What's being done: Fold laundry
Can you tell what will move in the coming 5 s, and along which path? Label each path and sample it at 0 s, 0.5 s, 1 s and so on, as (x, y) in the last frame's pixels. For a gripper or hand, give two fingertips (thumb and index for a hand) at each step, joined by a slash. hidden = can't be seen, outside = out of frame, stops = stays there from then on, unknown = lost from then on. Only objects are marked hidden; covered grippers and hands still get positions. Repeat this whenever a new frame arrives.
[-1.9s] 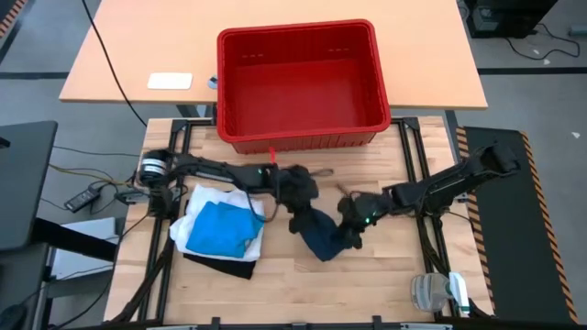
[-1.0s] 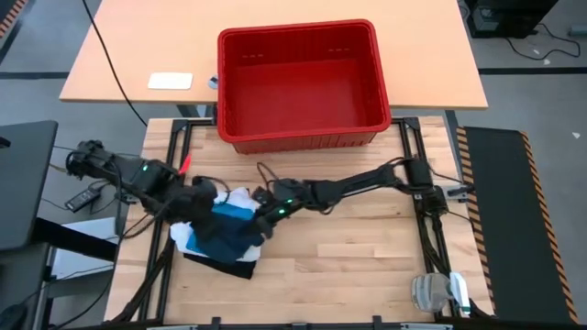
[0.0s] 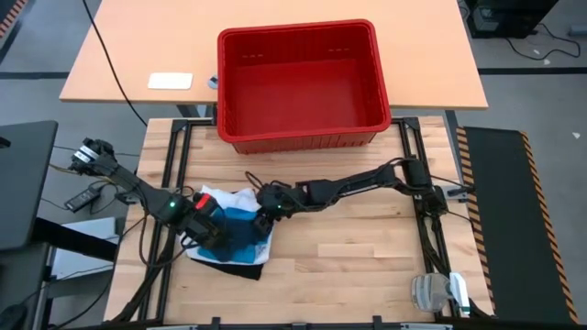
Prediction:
navy folded cloth: (231, 237) (261, 239) (301, 235) (301, 232) (302, 230) (302, 230) (306, 230) (313, 229) (321, 217) (316, 164) (301, 94)
bright blue folded cloth: (232, 236) (260, 240) (299, 237) (301, 236) (302, 236) (302, 236) (306, 236) (314, 236) (322, 225) (316, 174) (300, 105)
white folded cloth: (228, 226) (253, 230) (294, 227) (297, 226) (299, 225) (299, 225) (302, 226) (307, 226) (315, 218) (309, 165) (298, 96)
black folded cloth: (228, 242) (250, 247) (289, 244) (291, 242) (293, 240) (293, 240) (296, 240) (302, 240) (308, 230) (302, 178) (289, 110)
robot's left gripper: (206, 221)/(218, 229) (238, 221)/(250, 228) (283, 214)/(294, 219) (281, 209)/(292, 216) (258, 215)/(272, 225) (252, 237)/(270, 246) (265, 251)/(284, 255) (293, 243)/(307, 247) (307, 231)/(309, 232) (301, 175)/(304, 176) (286, 96)/(289, 96)
robot's right gripper: (250, 220)/(257, 211) (285, 205)/(292, 198) (326, 205)/(333, 199) (327, 201)/(331, 197) (319, 205)/(322, 201) (313, 210)/(318, 201) (310, 212)/(317, 201) (310, 229)/(314, 220) (320, 223)/(320, 222) (313, 166)/(313, 166) (304, 84)/(305, 85)

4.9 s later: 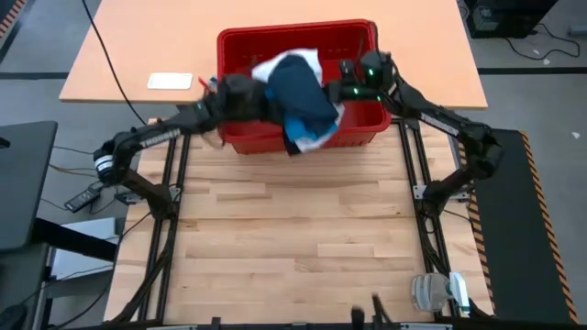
navy folded cloth: (301, 93) (300, 100) (300, 106) (304, 108) (304, 108) (304, 108) (307, 88) (311, 66) (312, 60) stops
bright blue folded cloth: (301, 105) (296, 108) (292, 111) (293, 112) (293, 112) (293, 112) (296, 91) (300, 69) (300, 63) stops
white folded cloth: (298, 95) (299, 99) (300, 102) (300, 105) (300, 105) (300, 105) (303, 85) (307, 63) (307, 57) stops
black folded cloth: (290, 110) (288, 112) (286, 113) (286, 114) (286, 114) (286, 114) (291, 93) (295, 72) (296, 66) stops
red plastic basket: (302, 87) (301, 88) (300, 88) (298, 90) (298, 90) (298, 90) (302, 74) (308, 56) (309, 50) stops
hand on the left: outside outside (260, 312)/(240, 293) outside outside outside outside (236, 323)/(220, 307) outside outside outside
hand on the right: outside outside (340, 304)/(359, 290) (365, 321)/(383, 304) outside outside outside outside outside outside outside
robot's left gripper: (290, 107)/(293, 107) (276, 97)/(278, 98) (269, 109)/(279, 110) (264, 72)/(271, 78) (280, 126)/(287, 134) (273, 169)/(279, 174) (269, 127)/(275, 129) (268, 97)/(274, 99) (257, 96)/(262, 97) (273, 82)/(275, 88) (254, 140)/(254, 142)
robot's right gripper: (306, 97)/(307, 98) (305, 89)/(307, 90) (316, 98)/(326, 99) (324, 80)/(331, 76) (324, 143)/(325, 137) (329, 171)/(330, 167) (335, 123)/(336, 121) (356, 90)/(357, 90) (353, 100)/(353, 100) (369, 112)/(369, 112) (352, 159)/(352, 159)

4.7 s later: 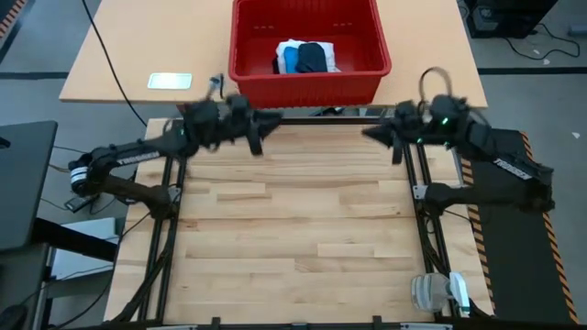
robot's left gripper: (282, 110)/(284, 115) (245, 150)/(245, 151) (225, 151)/(225, 151) (236, 161)/(236, 161) (233, 176)/(233, 176) (227, 181)/(227, 181) (231, 187)/(231, 187) (231, 192)/(231, 192) stops
robot's right gripper: (363, 131)/(363, 130) (355, 156)/(355, 156) (379, 150)/(379, 149) (372, 160)/(372, 159) (373, 166)/(373, 166) (373, 171)/(373, 171) (372, 173)/(372, 173) (367, 174)/(367, 174) (366, 174)/(366, 174) (364, 179)/(364, 179) (363, 185)/(363, 185)

